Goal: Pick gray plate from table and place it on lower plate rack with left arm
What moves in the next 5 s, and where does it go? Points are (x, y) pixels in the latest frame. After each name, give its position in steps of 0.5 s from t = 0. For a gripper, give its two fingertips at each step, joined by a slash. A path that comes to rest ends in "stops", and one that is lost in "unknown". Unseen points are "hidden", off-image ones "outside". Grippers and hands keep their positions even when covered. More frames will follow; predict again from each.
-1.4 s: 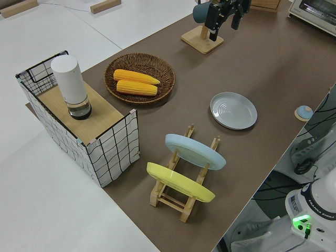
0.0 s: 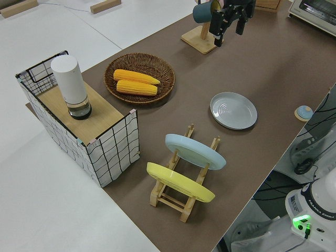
gray plate: (234, 111) (234, 111) (234, 111) (234, 111) (234, 111) (234, 111) (233, 111) (233, 111) (233, 111) (234, 105) (238, 89)
robot gripper: (218, 46)/(239, 34) (219, 63)/(239, 51) (221, 81)/(239, 68) (221, 97)/(238, 84) (220, 110)/(235, 96) (218, 123)/(232, 109) (219, 125)/(229, 114) (220, 127)/(227, 118) (221, 127)/(225, 120) (222, 115)/(225, 110) (226, 97)/(228, 93)

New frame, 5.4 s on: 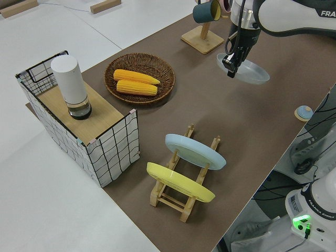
gray plate: (243, 69) (244, 67) (239, 75) (233, 85) (227, 95) (222, 106) (217, 117) (213, 122) (210, 125) (207, 128) (207, 129)
robot gripper: (230, 77)/(233, 73) (231, 75)/(234, 71) (229, 78)/(231, 75) (225, 81)/(228, 79) (222, 85)/(224, 84) (218, 95)/(221, 94) (216, 105)/(218, 105) (213, 109)/(216, 110) (211, 110)/(214, 113) (209, 112)/(212, 117) (210, 104)/(217, 108)

